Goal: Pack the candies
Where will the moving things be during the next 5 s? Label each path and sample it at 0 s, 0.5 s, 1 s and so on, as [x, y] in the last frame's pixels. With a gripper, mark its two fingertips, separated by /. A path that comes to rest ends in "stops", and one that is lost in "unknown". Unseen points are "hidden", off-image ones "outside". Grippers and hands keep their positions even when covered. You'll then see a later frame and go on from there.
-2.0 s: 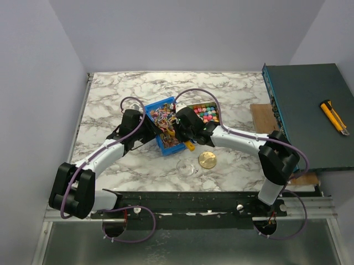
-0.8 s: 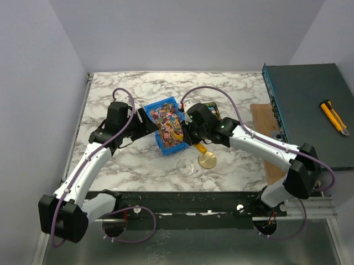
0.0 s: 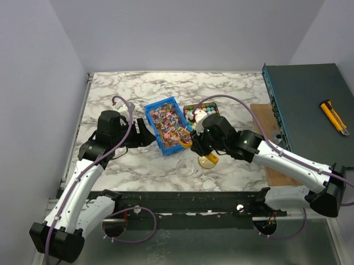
yellow plastic scoop: [195, 148] [201, 160] [204, 168] [206, 176] [206, 182] [205, 184] [203, 183] [202, 182] [202, 179] [201, 173] [199, 167]
robot's left gripper: [144, 138]/[155, 138] [141, 142]/[152, 142] stops
robot's right gripper: [192, 147]/[195, 145] [199, 160]/[202, 158] [203, 170]/[206, 168] [204, 178]/[208, 175] [205, 184]/[208, 181] [204, 186]/[208, 183] [204, 186]/[208, 183] [205, 186]/[208, 183] [204, 184]/[207, 181] [202, 177]/[206, 175] [199, 170]/[203, 168]

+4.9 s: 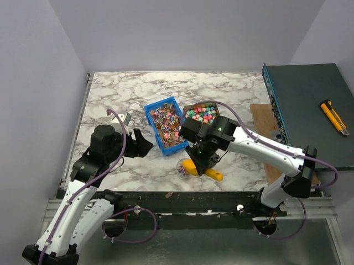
yellow plastic scoop: [200, 169] [195, 159] [186, 151] [178, 143] [172, 136] [175, 135] [179, 140] [184, 147] [187, 156] [191, 164] [198, 172]
robot's left gripper: [140, 143]/[153, 144] [138, 142]/[153, 144] [136, 142]/[153, 143] stops
robot's right gripper: [200, 174]/[204, 171] [196, 162]/[199, 159] [185, 149]/[189, 147] [179, 144]/[183, 142] [173, 139]/[176, 137] [176, 136]/[179, 134] [179, 140]/[182, 138] [184, 148]/[187, 146] [184, 157]/[187, 155] [188, 169]/[191, 166] [199, 175]/[202, 173]

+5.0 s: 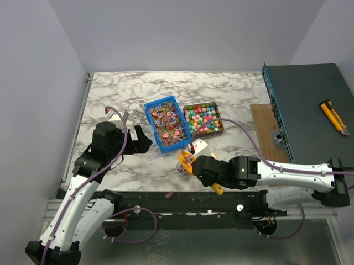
yellow plastic scoop: [199, 172] [201, 178] [204, 185] [203, 183] [203, 178] [204, 169] [209, 152] [212, 135] [216, 126] [213, 118] [209, 119]
robot's right gripper: [199, 175]/[203, 173] [207, 185]/[211, 182] [205, 188]/[208, 185] [204, 185]/[208, 183] [204, 181]/[207, 178] [203, 173]/[206, 171] [208, 153]/[212, 151] [214, 136]/[218, 134] [218, 128]/[220, 125] [221, 120]/[223, 117] [220, 120]/[221, 116]

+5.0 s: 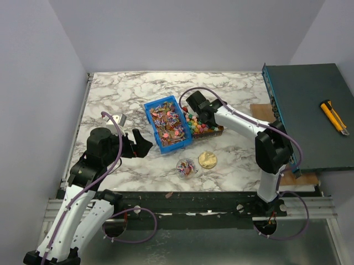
yellow plastic scoop: [209, 119] [206, 118] [205, 118] [204, 121] [205, 125] [210, 125] [214, 125] [217, 128] [214, 135] [206, 154] [204, 172]
robot's right gripper: [220, 120]/[221, 116] [217, 120]/[218, 117] [210, 121]/[211, 117] [204, 123]/[205, 120] [205, 127]/[207, 124] [210, 129]/[212, 126] [211, 127]/[214, 124] [215, 129]/[218, 126] [216, 137]/[219, 135] [207, 159]/[210, 156] [205, 176]/[208, 173]

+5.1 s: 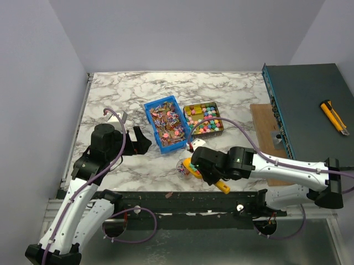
yellow plastic scoop: [204, 175] [203, 179] [201, 179] [200, 179] [202, 179] [205, 174] [210, 152] [215, 139] [217, 126] [212, 122] [209, 122]
robot's right gripper: [205, 178]/[208, 175] [205, 182]/[208, 180] [203, 183]/[206, 180] [202, 182]/[205, 178] [204, 182]/[208, 178] [206, 177]/[210, 174] [213, 150]/[217, 148] [220, 134]/[223, 131] [221, 126]/[223, 122] [222, 122]/[223, 119] [219, 124]/[220, 121]

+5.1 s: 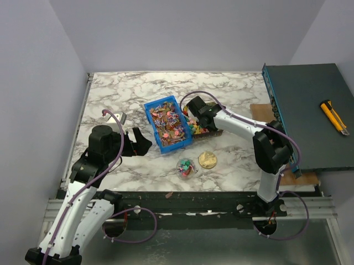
yellow plastic scoop: [209, 123] [204, 124] [203, 127] [205, 128] [208, 128] [212, 128] [216, 128] [215, 134] [209, 150] [205, 170] [210, 180]
robot's right gripper: [218, 125]/[220, 121] [213, 127]/[214, 124] [208, 129]/[209, 126] [204, 129]/[205, 125] [209, 131]/[211, 128] [211, 131]/[214, 129] [213, 130]/[216, 127] [215, 134]/[219, 132] [209, 153]/[212, 150] [207, 175]/[210, 172] [211, 182]/[214, 179]

